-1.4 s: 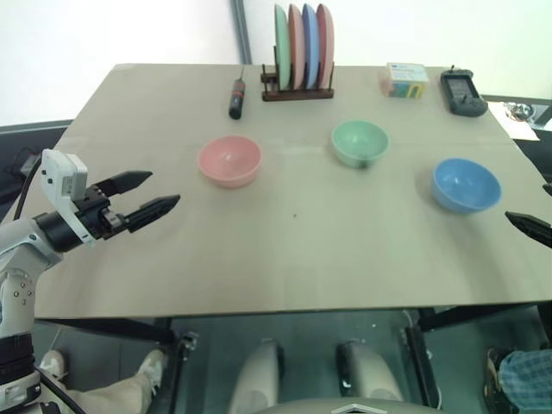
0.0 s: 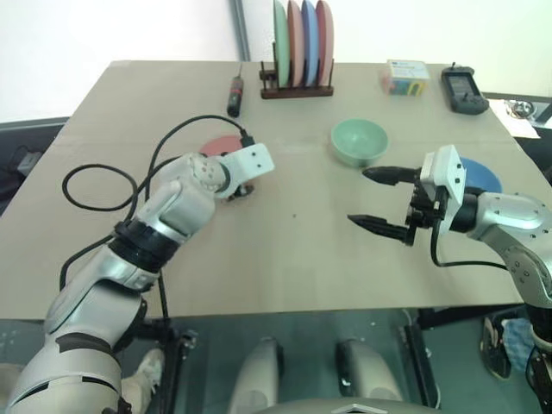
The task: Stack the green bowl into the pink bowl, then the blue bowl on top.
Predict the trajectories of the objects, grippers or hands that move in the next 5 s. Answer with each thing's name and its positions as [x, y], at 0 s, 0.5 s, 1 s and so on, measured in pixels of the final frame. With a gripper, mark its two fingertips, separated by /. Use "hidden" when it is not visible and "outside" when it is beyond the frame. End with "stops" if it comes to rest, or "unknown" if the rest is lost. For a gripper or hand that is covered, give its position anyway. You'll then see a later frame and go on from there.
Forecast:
pink bowl: [229, 161] [259, 181] [292, 204] [281, 206] stops
green bowl: [361, 143] [361, 143] [361, 143] [350, 141] [353, 141] [359, 132] [303, 159] [286, 179] [287, 194] [278, 202] [279, 202]
blue bowl: [467, 185] [467, 185] [467, 185] [456, 180] [460, 181] [456, 179] [457, 179] [458, 179] [457, 178] [455, 178] [383, 185]
left gripper: [226, 161]/[245, 185] [259, 194]/[268, 208] [281, 210]/[298, 241] [270, 182]/[290, 217] [223, 182]/[245, 219] [215, 185]/[236, 224] [211, 193]/[225, 241] [222, 187]/[234, 237] [244, 175]/[256, 225] [260, 166]/[273, 214] [241, 181]/[257, 226]
right gripper: [361, 173]/[347, 216] [381, 178]/[362, 219] [401, 186]/[377, 223] [388, 155]/[367, 190] [363, 146]/[350, 168] [362, 147]/[354, 158] [312, 185]/[301, 198] [331, 192]/[318, 207] [391, 183]/[375, 198] [433, 179]/[421, 186] [376, 175]/[363, 198]

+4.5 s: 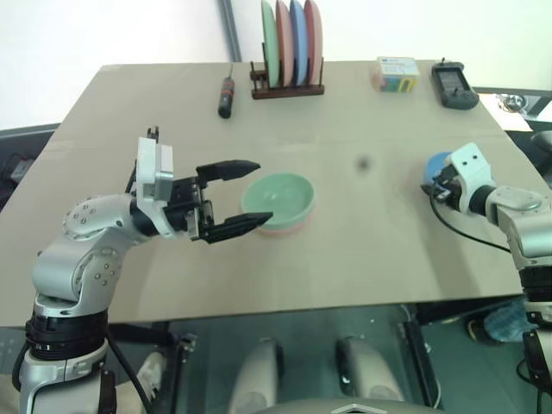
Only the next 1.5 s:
blue bowl: [455, 178] [383, 185] [311, 192] [285, 197]
left gripper: [260, 166]/[273, 214] [241, 181]/[257, 226] [222, 197]/[240, 238] [210, 200]/[233, 238]
right gripper: [433, 179]/[421, 186] [376, 175]/[363, 198] [319, 171]/[304, 209] [318, 165]/[304, 209]

